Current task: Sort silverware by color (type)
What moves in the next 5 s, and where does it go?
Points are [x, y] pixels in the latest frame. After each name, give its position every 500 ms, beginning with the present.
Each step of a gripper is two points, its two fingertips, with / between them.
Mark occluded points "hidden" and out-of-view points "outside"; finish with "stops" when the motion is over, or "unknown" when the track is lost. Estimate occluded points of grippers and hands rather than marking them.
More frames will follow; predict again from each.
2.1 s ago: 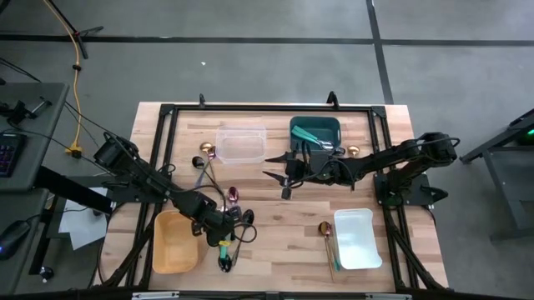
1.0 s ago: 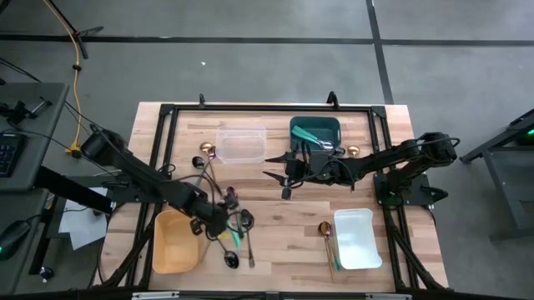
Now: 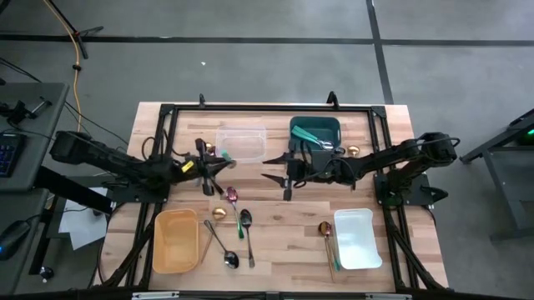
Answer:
teal-handled spoon: [229, 159] [231, 159] [240, 165] [254, 170] [255, 168] [255, 167] [259, 168] stops
robot's left gripper: [231, 161]/[231, 162] [233, 161]/[234, 161] [241, 164]/[241, 165] [255, 172]/[255, 172] [255, 171]/[255, 171] [255, 169]/[256, 174] [249, 164]/[250, 175] [235, 157]/[236, 169] stops
robot's right gripper: [261, 173]/[263, 162] [258, 167]/[260, 157] [252, 170]/[253, 160] [249, 170]/[250, 159] [249, 166]/[249, 164] [249, 166]/[249, 164] [254, 167]/[254, 165] stops

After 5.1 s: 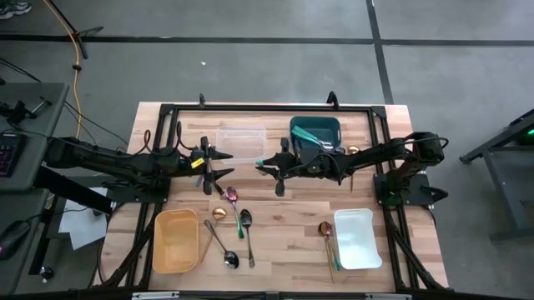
teal-handled spoon: [261, 167] [275, 143] [307, 127] [312, 137] stops
robot's left gripper: [233, 157]/[234, 169] [233, 157]/[234, 169] [233, 157]/[234, 169] [233, 156]/[234, 168] [233, 156]/[234, 168] [233, 157]/[234, 168] [233, 156]/[234, 169] [233, 157]/[234, 168] [233, 157]/[234, 168] [222, 187]/[219, 198] [213, 178]/[209, 187]
robot's right gripper: [256, 166]/[256, 164] [267, 138]/[268, 137] [302, 114]/[303, 113] [312, 127]/[313, 126] [309, 132]/[312, 128] [304, 138]/[308, 131] [277, 171]/[278, 161] stops

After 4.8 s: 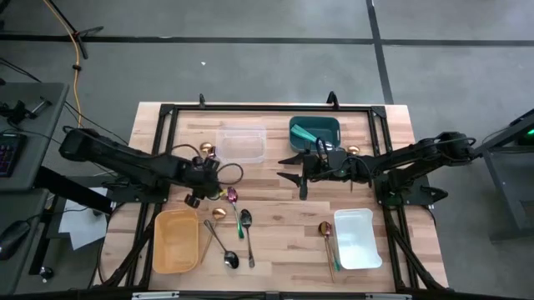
small black spoon: [209, 177] [209, 177] [209, 177] [209, 177] [213, 174] [219, 171] [232, 176] [234, 167] [234, 167] [235, 150] [244, 135]
robot's left gripper: [217, 180]/[212, 189] [210, 176]/[207, 184] [212, 175]/[207, 183] [210, 172]/[205, 179] [207, 178]/[207, 178] [210, 174]/[210, 174] [237, 175]/[237, 175] [227, 163]/[227, 163] [227, 162]/[227, 162] [237, 146]/[237, 147] [246, 133]/[246, 133]

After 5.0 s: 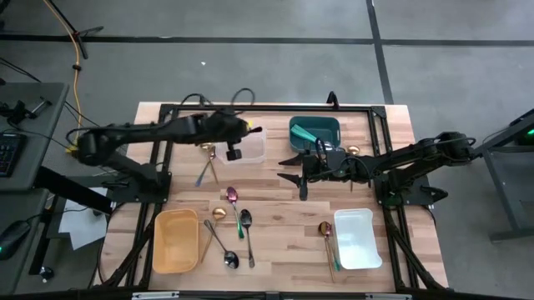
small black spoon: [244, 135] [240, 145] [239, 145] stops
robot's left gripper: [246, 133]/[246, 133] [244, 145]/[244, 145] [243, 144]/[243, 148] [240, 137]/[241, 145] [238, 177]/[237, 186] [236, 181]/[234, 190] [236, 182]/[234, 191] [233, 214]/[228, 221] [228, 237]/[222, 242] [224, 241]/[218, 247] [223, 242]/[220, 245]

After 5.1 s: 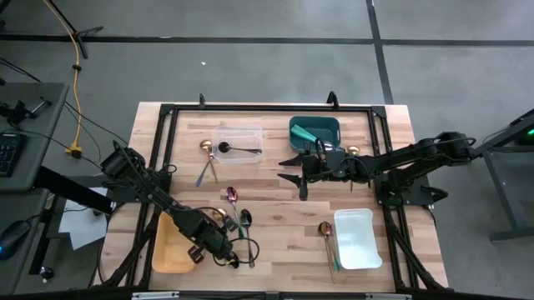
black round soup spoon: [223, 246] [226, 240] [235, 215] [236, 187] [235, 178] [236, 175] [236, 173] [236, 170] [239, 155] [241, 141] [243, 143]
robot's left gripper: [223, 242]/[221, 243] [224, 239]/[224, 239] [237, 216]/[237, 216] [234, 180]/[234, 180] [235, 177]/[235, 178] [235, 176]/[235, 177] [235, 172]/[235, 173] [235, 169]/[235, 170] [235, 158]/[235, 158] [241, 134]/[241, 134] [241, 141]/[241, 142]

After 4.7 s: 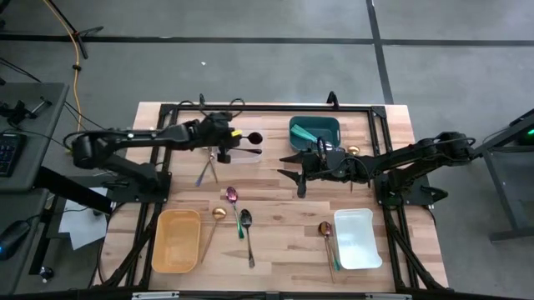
black round soup spoon: [241, 139] [243, 144] [242, 145] [240, 150] stops
robot's left gripper: [241, 137]/[241, 137] [244, 142]/[244, 142] [243, 138]/[242, 143] [243, 132]/[244, 142] [236, 164]/[236, 173] stops
robot's right gripper: [277, 170]/[279, 160] [277, 170]/[279, 160] [277, 170]/[279, 160] [277, 170]/[279, 160] [277, 170]/[279, 160] [277, 170]/[279, 160] [278, 170]/[279, 160] [278, 170]/[279, 160] [278, 170]/[279, 160] [278, 168]/[281, 159] [303, 166]/[307, 163]

